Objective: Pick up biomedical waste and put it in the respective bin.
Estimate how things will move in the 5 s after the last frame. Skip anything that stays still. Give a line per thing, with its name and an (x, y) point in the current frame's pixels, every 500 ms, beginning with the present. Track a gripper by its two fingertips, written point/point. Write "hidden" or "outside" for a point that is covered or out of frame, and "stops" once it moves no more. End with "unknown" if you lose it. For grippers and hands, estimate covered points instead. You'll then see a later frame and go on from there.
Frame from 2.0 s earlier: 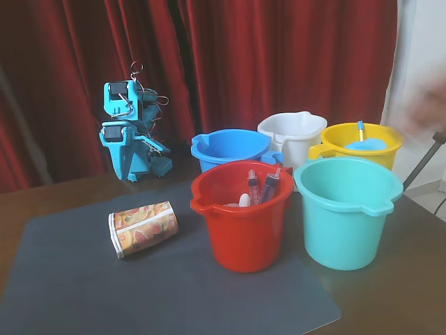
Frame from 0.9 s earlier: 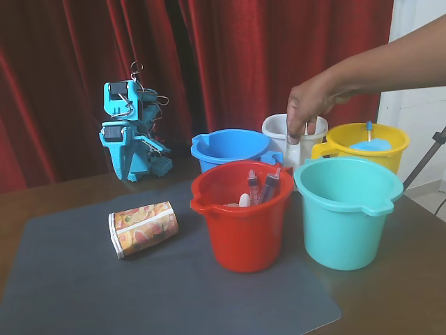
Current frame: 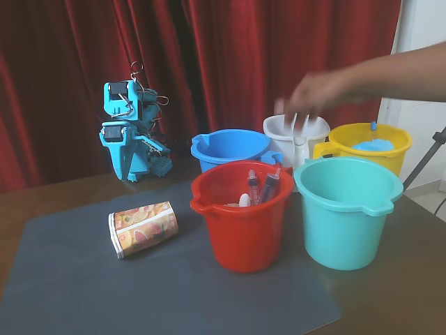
gripper: (125, 181)/(124, 181) (125, 181)/(124, 181) (122, 181)/(122, 181) (123, 137)/(116, 127) (126, 173)/(110, 180) (111, 186)/(102, 211) (122, 173)/(119, 191) (134, 189)/(135, 217) (137, 213)/(140, 248) (136, 210)/(140, 243) (136, 198)/(141, 229)

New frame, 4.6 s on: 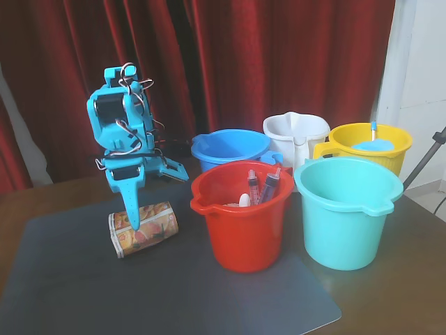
fruit-patterned paper cup: (144, 229) (144, 229) (144, 229) (144, 229) (128, 217) (113, 206) (98, 194) (176, 81) (307, 85) (341, 117) (347, 101)
gripper: (135, 207)/(139, 238) (136, 193)/(140, 223) (146, 189)/(150, 224) (153, 217)/(155, 253) (155, 235)/(153, 264) (153, 233)/(151, 233) (97, 191)/(92, 191) (202, 46)/(197, 45) (320, 139)/(318, 139) (349, 108)/(347, 108) (353, 92)/(351, 92)

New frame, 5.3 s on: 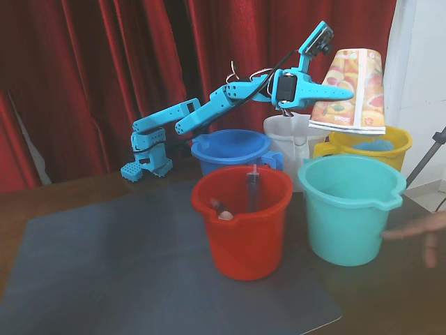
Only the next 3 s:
fruit-patterned paper cup: (351, 92) (358, 172) (345, 206) (339, 212) stops
gripper: (354, 92)/(349, 92) (354, 92)/(341, 91) (301, 125)/(291, 122) (144, 27)/(144, 27) (138, 148)/(138, 148) (135, 177)/(134, 177) (118, 180)/(118, 180)

